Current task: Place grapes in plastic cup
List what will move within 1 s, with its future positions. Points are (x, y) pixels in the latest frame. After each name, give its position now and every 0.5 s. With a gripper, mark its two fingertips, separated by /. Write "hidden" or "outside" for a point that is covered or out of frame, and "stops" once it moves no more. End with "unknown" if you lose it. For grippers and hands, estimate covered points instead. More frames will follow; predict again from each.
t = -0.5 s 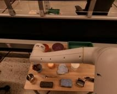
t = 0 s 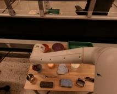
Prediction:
robot's right gripper: (35, 63)/(35, 64) (37, 63)/(33, 64) (41, 62)/(28, 65)

